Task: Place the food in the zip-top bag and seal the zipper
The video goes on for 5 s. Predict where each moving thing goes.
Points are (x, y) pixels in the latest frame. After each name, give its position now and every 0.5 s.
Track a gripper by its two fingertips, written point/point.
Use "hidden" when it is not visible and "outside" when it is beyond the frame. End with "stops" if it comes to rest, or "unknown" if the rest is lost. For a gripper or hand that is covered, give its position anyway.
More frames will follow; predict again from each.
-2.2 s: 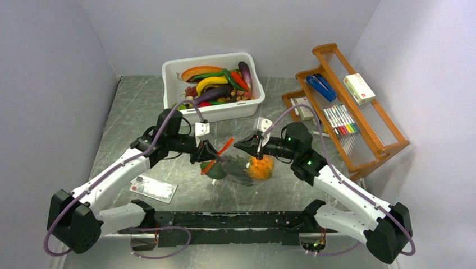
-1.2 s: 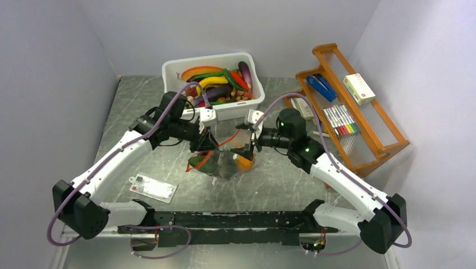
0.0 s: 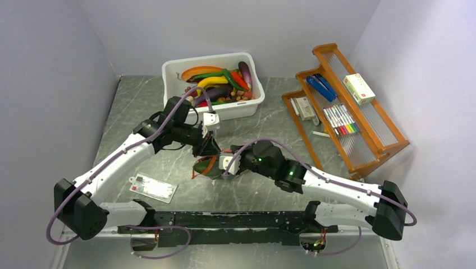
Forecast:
clear zip-top bag with red zipper, holding toy food: (222, 160) (224, 156) (222, 153) (225, 146) (228, 135) (233, 126) (234, 127) (230, 128) (227, 127) (230, 128) (234, 142)
robot's left gripper: (220, 152)/(220, 153) (215, 151)/(215, 153) (217, 143)/(218, 145) (224, 133)/(225, 134) (224, 126)/(226, 126) (225, 120)/(227, 120) (226, 121)/(227, 121) (228, 116)/(230, 116) (230, 109)/(231, 109) (231, 115)/(233, 115) (233, 130)/(233, 131)
robot's right gripper: (231, 146)/(231, 145) (239, 132)/(240, 131) (238, 134)/(249, 120) (231, 146)/(245, 134) (209, 144)/(231, 139) (219, 144)/(232, 145) (234, 142)/(234, 142) (228, 134)/(229, 133) (248, 106)/(249, 106) (230, 123)/(231, 122) (232, 125)/(244, 105)

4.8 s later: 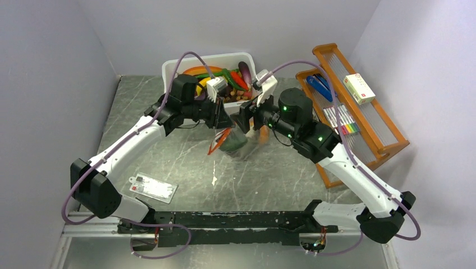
clear zip-top bag with red zipper, holding toy food: (239, 137) (227, 149) (227, 156) (232, 149) (239, 145) (239, 146) (227, 142) (222, 158) (222, 170) stops
robot's left gripper: (234, 124)/(235, 125) (231, 133)/(232, 135) (230, 136)/(230, 138) (227, 138)/(227, 140) (216, 146)/(217, 148) (213, 147)/(214, 149) (206, 119)/(207, 121) (212, 161)/(212, 167) (216, 153)/(217, 176) (182, 114)/(205, 123) (173, 117)/(197, 120)
robot's right gripper: (231, 115)/(245, 103) (234, 144)/(237, 121) (230, 145)/(230, 130) (237, 134)/(237, 133) (248, 125)/(249, 125) (250, 124)/(250, 124) (248, 103)/(249, 100) (260, 132)/(268, 126) (271, 120)/(293, 117) (284, 114)/(307, 120) (286, 111)/(308, 117)

